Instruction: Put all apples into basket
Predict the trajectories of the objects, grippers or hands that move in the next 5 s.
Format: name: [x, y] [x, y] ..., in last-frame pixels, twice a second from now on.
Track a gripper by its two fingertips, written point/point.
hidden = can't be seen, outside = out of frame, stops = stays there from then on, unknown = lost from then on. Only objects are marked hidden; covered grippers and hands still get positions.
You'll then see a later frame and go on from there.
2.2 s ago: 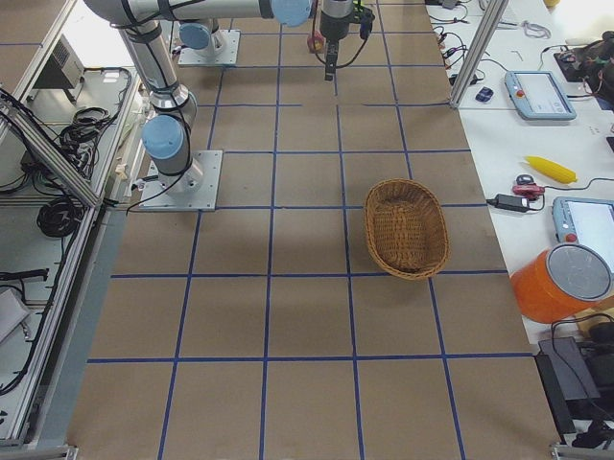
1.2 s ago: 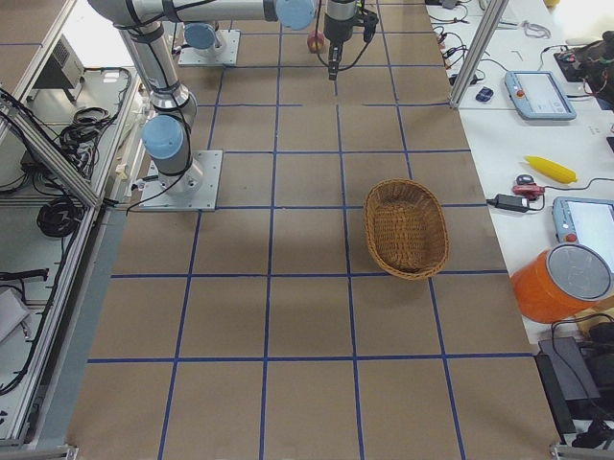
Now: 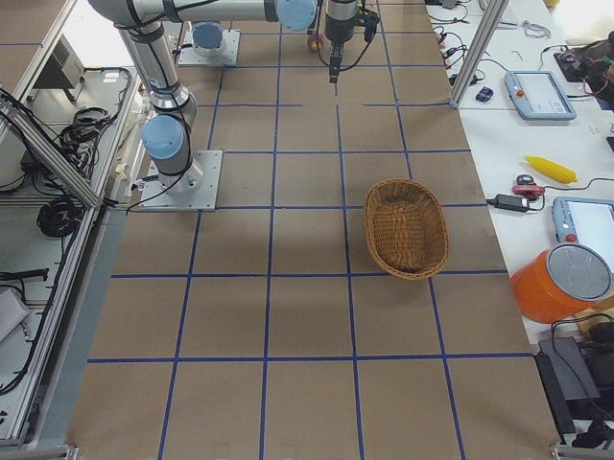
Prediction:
red and yellow apple: [316, 42] [316, 42] [319, 41] [327, 42] [330, 55] [329, 82] [328, 95] [327, 98] stops
robot's left gripper: [310, 22]/[310, 34] [312, 31]/[312, 42] [313, 33]/[314, 42] [323, 29]/[325, 37] [326, 48]/[333, 56] [323, 82]/[331, 90] [317, 86]/[328, 98] [324, 74]/[336, 84] [326, 39]/[334, 49] [324, 8]/[327, 18] outside/[319, 1]
robot's right gripper: [336, 62]/[333, 82] [336, 62]/[333, 82] [336, 63]/[332, 83] [336, 63]/[333, 83] [337, 66]/[334, 86] [343, 74]/[340, 93] [347, 80]/[345, 100] [351, 85]/[349, 104] [345, 75]/[344, 93] [344, 73]/[343, 90] [336, 78]/[337, 94]

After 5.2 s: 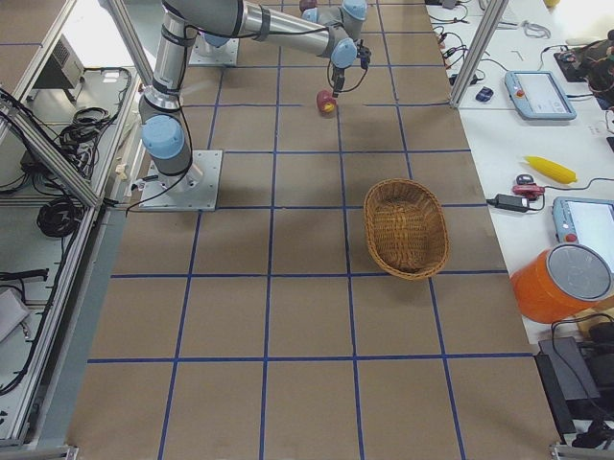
red and yellow apple: [326, 102] [326, 102] [335, 104] [349, 109] [364, 113] [374, 158] [385, 206] [393, 236] [399, 246] [401, 251] [400, 253]
dark red apple: [308, 7] [308, 7] [309, 6] [310, 5] [311, 4] [317, 19] [324, 36] [328, 56] [328, 82] [329, 94] [331, 96]
robot's left gripper: outside outside outside/[309, 7] [311, 7]/[306, 13] [313, 6]/[309, 12] [321, 16]/[321, 22] [324, 32]/[327, 40] [327, 58]/[333, 67] [327, 87]/[334, 95] [326, 93]/[334, 102] [331, 77]/[341, 86]
robot's right gripper: [333, 81]/[334, 97] [327, 90]/[328, 105] [326, 92]/[327, 105] [334, 88]/[334, 100] [366, 101]/[362, 114] [383, 153]/[382, 169] [391, 207]/[394, 223] [396, 233]/[399, 249] [401, 240]/[405, 256] [403, 231]/[408, 253] [395, 188]/[401, 211]

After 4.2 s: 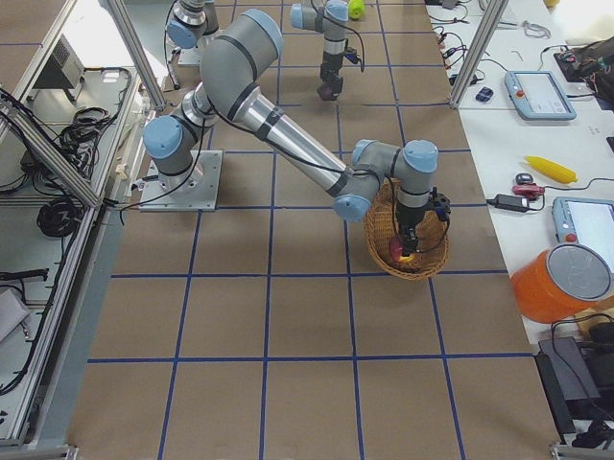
dark red apple: [328, 92] [330, 95] [331, 97] [333, 100] [333, 100] [333, 100] [333, 100] [334, 100] [356, 112] [379, 125] [397, 175]
robot's left gripper: [326, 92]/[333, 100] [329, 90]/[338, 99] [332, 63]/[342, 73] [334, 25]/[336, 38] [338, 3]/[336, 14] outside/[354, 1] outside/[357, 4] [357, 5]/[353, 15] [356, 6]/[354, 14] [355, 5]/[352, 12] [351, 8]/[350, 15]
robot's right gripper: [402, 239]/[406, 256] [401, 218]/[406, 241] [389, 160]/[395, 183] [369, 94]/[371, 115] [340, 72]/[344, 90] [330, 81]/[334, 98] [330, 86]/[333, 104] [330, 92]/[333, 108] [343, 86]/[345, 100] [377, 106]/[377, 123] [396, 172]/[399, 190]

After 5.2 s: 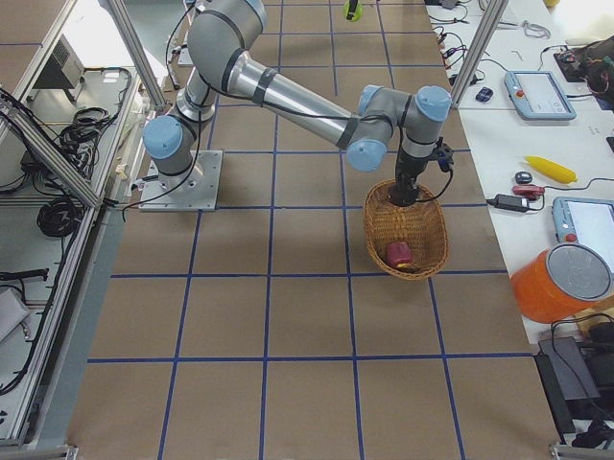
dark red apple: [402, 194] [399, 214] [397, 223] [395, 227] [393, 230] stops
green apple: [353, 11] [349, 30] [344, 51] [339, 72] [333, 92] stops
robot's left gripper: [349, 11]/[349, 19] [343, 30]/[346, 38] [342, 54]/[347, 64] [335, 84]/[341, 94] [326, 89]/[332, 102] [326, 62]/[331, 73] [314, 4]/[314, 13] outside stops
robot's right gripper: [399, 187]/[403, 205] [397, 211]/[402, 229] [393, 216]/[397, 235] [394, 212]/[398, 234] [390, 189]/[395, 211] [381, 143]/[386, 166] [367, 91]/[369, 111] [339, 70]/[344, 87] [328, 74]/[332, 90] [330, 81]/[334, 97] [330, 86]/[334, 102]

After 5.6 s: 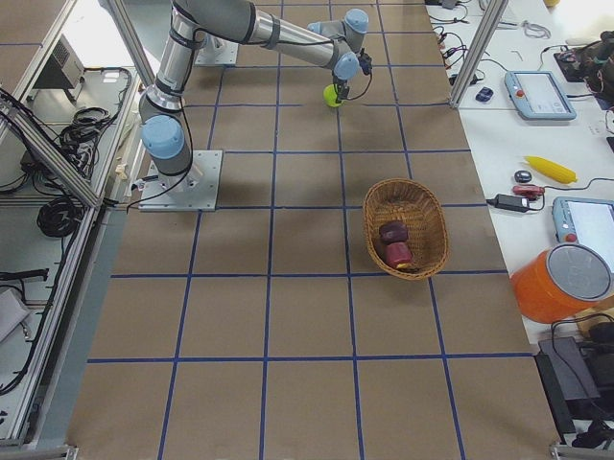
green apple: [334, 96] [359, 106] [372, 130] [380, 163] [388, 195] [388, 204] stops
robot's right gripper: [334, 89]/[337, 102] [359, 89]/[361, 103] [385, 136]/[387, 152] [397, 175]/[400, 191] [393, 186]/[396, 203] [385, 175]/[387, 197] [362, 124]/[363, 147] [337, 74]/[336, 95] [324, 61]/[324, 80] [325, 67]/[324, 86] [324, 61]/[322, 81]

